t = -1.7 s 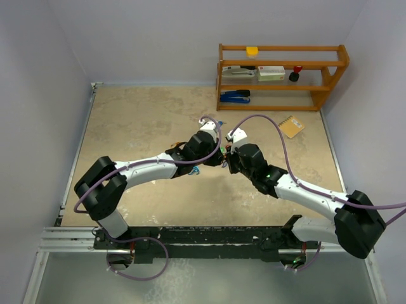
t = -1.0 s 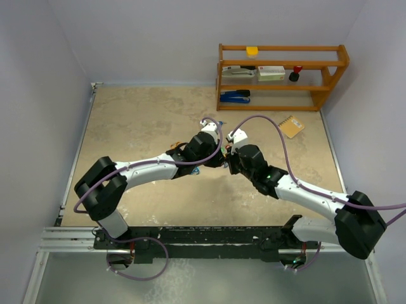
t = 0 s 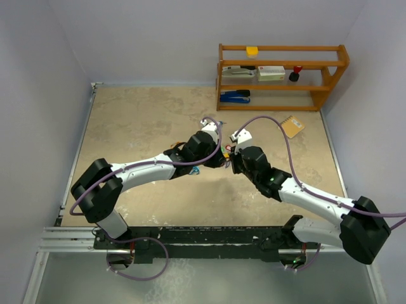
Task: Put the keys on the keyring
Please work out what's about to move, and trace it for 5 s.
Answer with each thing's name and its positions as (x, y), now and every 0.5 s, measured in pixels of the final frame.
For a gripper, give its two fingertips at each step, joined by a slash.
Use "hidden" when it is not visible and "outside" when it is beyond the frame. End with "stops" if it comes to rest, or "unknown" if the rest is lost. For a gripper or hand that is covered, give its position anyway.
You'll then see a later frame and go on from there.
blue-tagged key: (228, 164) hidden hidden hidden (232, 163) hidden (261, 170) (261, 170) hidden hidden hidden
robot's left gripper: (225, 160)/(226, 160) (226, 161)/(226, 162) (224, 160)/(229, 162) (218, 157)/(229, 160) (203, 152)/(219, 154) (189, 151)/(207, 150) (180, 150)/(198, 147) (176, 151)/(194, 148) (173, 155)/(191, 151) (163, 154)/(181, 148) (163, 156)/(181, 151)
robot's right gripper: (230, 156)/(230, 156) (232, 157)/(232, 157) (233, 156)/(233, 156) (234, 155)/(234, 155) (238, 154)/(238, 154) (254, 159)/(254, 159) (252, 155)/(268, 156) (238, 157)/(253, 155) (221, 167)/(234, 161) (220, 166)/(233, 160) (215, 166)/(229, 160)

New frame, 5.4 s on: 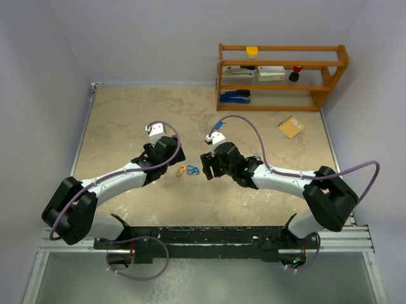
robot's left gripper: (162, 156)/(180, 151) (156, 156)/(174, 150) (148, 155)/(166, 146) (145, 154)/(163, 144) (142, 154)/(160, 144) (140, 155)/(158, 144) (139, 156)/(157, 145) (142, 156)/(160, 146) (146, 156)/(165, 146) stops
robot's right gripper: (203, 170)/(216, 163) (194, 179)/(206, 171) (182, 183)/(193, 173) (180, 184)/(191, 175) (176, 181)/(188, 172) (176, 172)/(188, 164) (177, 162)/(190, 154) (211, 146)/(227, 143) (214, 156)/(225, 153) (212, 155)/(221, 153) (212, 155)/(219, 154)

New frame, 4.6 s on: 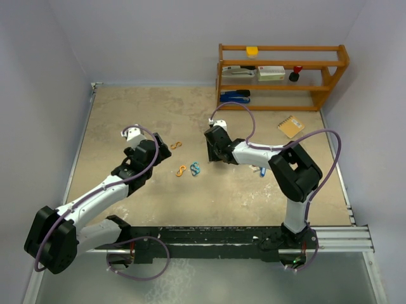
robot's left gripper: (147, 155)/(166, 146) (147, 155)/(166, 146) (147, 157)/(165, 147) (147, 157)/(165, 147) (147, 157)/(165, 147) (147, 157)/(165, 148) (147, 157)/(166, 148) (147, 157)/(166, 148) (149, 157)/(168, 149) (152, 159)/(170, 153) (155, 159)/(174, 155)
robot's right gripper: (212, 155)/(220, 154) (213, 155)/(219, 154) (214, 155)/(218, 155) (216, 154)/(218, 154) (216, 152)/(219, 152) (214, 153)/(219, 152) (215, 154)/(219, 154) (217, 155)/(218, 154) (219, 153)/(219, 153) (220, 144)/(220, 144) (223, 143)/(223, 143)

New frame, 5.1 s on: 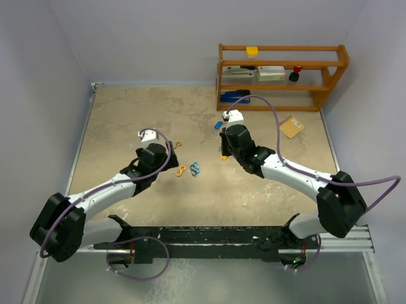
green-tagged key: (221, 149) (221, 150) (222, 150) (222, 151) (222, 151) (223, 151) (222, 151) (215, 155) (210, 158) stops
orange S-shaped carabiner: (181, 171) hidden hidden hidden hidden hidden hidden (199, 152) (202, 152) hidden hidden
robot's left gripper: (156, 160)/(175, 156) (161, 166)/(179, 166) (169, 168)/(186, 170) (170, 168)/(184, 170) (175, 168)/(184, 169) (179, 169)/(180, 169) (179, 164)/(180, 164) (192, 149)/(193, 149) (200, 151)/(201, 152) (206, 153)/(207, 153) (207, 153)/(208, 153)
robot's right gripper: (223, 142)/(223, 142) (224, 145)/(224, 145) (224, 145)/(224, 145) (224, 145)/(224, 145) (225, 146)/(225, 146) (225, 146)/(225, 146) (224, 146)/(224, 146) (215, 151)/(215, 151) (210, 153)/(210, 153) stops

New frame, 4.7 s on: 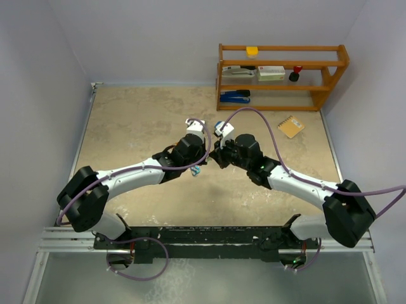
green-tagged key: (209, 159) (210, 159) (210, 159) (211, 159) (212, 160) (214, 159) hidden (218, 156) hidden hidden hidden
robot's left gripper: (206, 153)/(207, 153) (207, 153)/(208, 153) (208, 153)/(209, 153) (208, 155)/(209, 155) (208, 158)/(209, 159) (209, 157)/(210, 158) (199, 155)/(213, 160) (174, 146)/(194, 145) (169, 147)/(190, 145) (167, 148)/(187, 146) (166, 149)/(186, 147)
robot's right gripper: (209, 154)/(209, 154) (209, 155)/(209, 155) (210, 154)/(210, 154) (211, 154)/(211, 154) (213, 154)/(213, 154) (214, 152)/(214, 152) (217, 150)/(217, 150) (223, 149)/(223, 149) (249, 154)/(249, 154) (259, 157)/(259, 157) (259, 159)/(259, 159)

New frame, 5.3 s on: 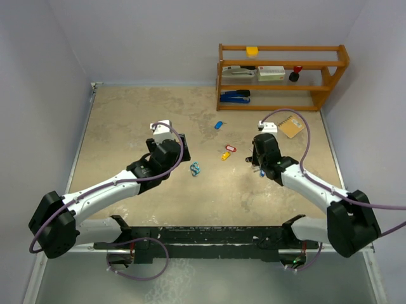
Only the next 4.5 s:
robot's left gripper: (166, 149)/(186, 146) (165, 148)/(185, 145) (166, 148)/(186, 145) (166, 149)/(186, 146) (166, 151)/(186, 148) (167, 156)/(186, 153) (177, 159)/(196, 157) (186, 166)/(204, 165) (184, 168)/(202, 167) (178, 170)/(197, 170)
robot's right gripper: (257, 154)/(257, 154) (258, 133)/(258, 133) (251, 125)/(263, 126) (233, 131)/(245, 130) (228, 141)/(241, 140) (230, 138)/(244, 137) (231, 143)/(245, 141) stops

